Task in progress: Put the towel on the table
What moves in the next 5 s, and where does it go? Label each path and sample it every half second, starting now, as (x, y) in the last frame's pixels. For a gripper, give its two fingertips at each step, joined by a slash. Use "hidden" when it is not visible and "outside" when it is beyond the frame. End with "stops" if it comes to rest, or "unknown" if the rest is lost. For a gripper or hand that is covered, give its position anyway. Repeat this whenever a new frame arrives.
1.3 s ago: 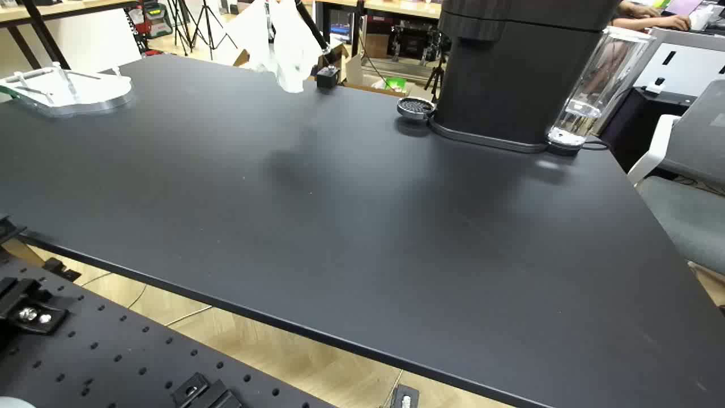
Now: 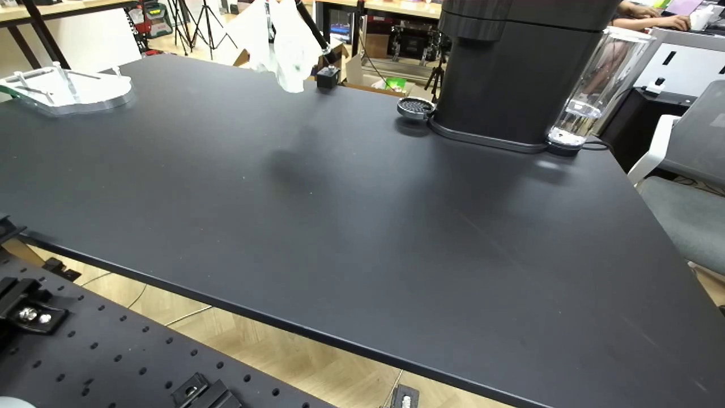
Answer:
white towel with green pattern: (278, 39) (278, 39) (278, 39) (278, 39) (278, 39) (278, 39) (278, 39) (277, 39) (273, 40) (258, 49) (237, 93)
black robot gripper: outside outside outside outside (281, 25)/(346, 14) (296, 39)/(353, 29) (299, 50)/(328, 44) (298, 51)/(307, 45) (289, 34)/(298, 32) outside outside

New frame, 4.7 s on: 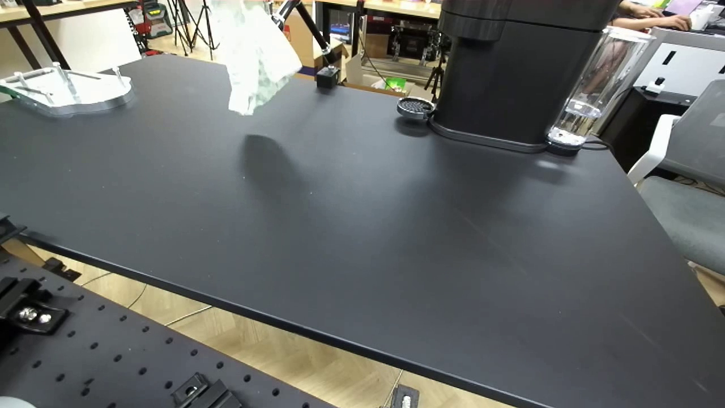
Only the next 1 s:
white towel with green pattern: (253, 52) (233, 111) (266, 137)

